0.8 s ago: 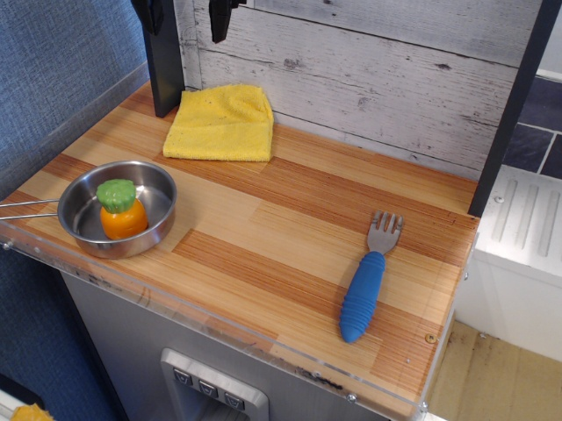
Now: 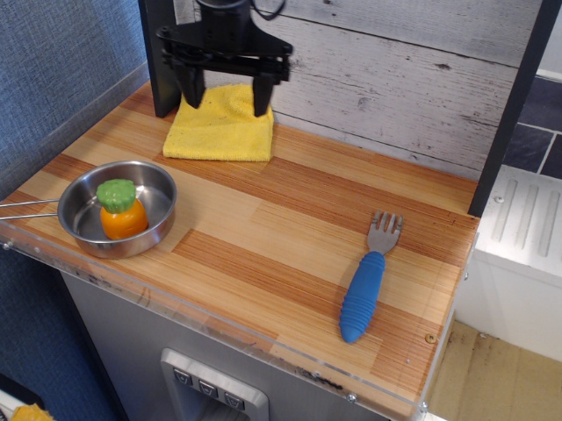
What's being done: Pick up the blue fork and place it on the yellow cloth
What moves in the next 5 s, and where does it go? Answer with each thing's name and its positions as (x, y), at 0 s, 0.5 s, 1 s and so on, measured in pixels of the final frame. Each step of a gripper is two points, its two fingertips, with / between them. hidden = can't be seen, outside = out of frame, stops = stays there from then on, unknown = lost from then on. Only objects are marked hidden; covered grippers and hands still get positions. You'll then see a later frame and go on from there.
fork with blue handle: (369, 279) (369, 279) (369, 279) (369, 279) (368, 279) (366, 278) (359, 268) (339, 219) (307, 153) (283, 134) (273, 149)
black robot gripper: (195, 108)/(260, 116) (251, 157)/(318, 171) (290, 202)/(359, 221) (320, 239)/(388, 261) (334, 253)/(390, 272) (344, 263)/(386, 278) (344, 259)/(378, 271) (322, 212)/(357, 221) (288, 150)/(323, 151) (265, 135)/(296, 131) (257, 151)/(284, 146)

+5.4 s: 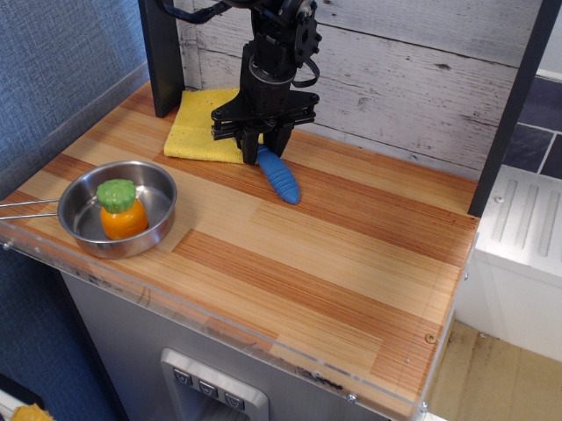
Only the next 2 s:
black robot gripper: (250, 164)/(275, 157) (239, 166)/(284, 157) (234, 149)/(286, 137) (230, 128)/(287, 113) (228, 115)/(288, 98)

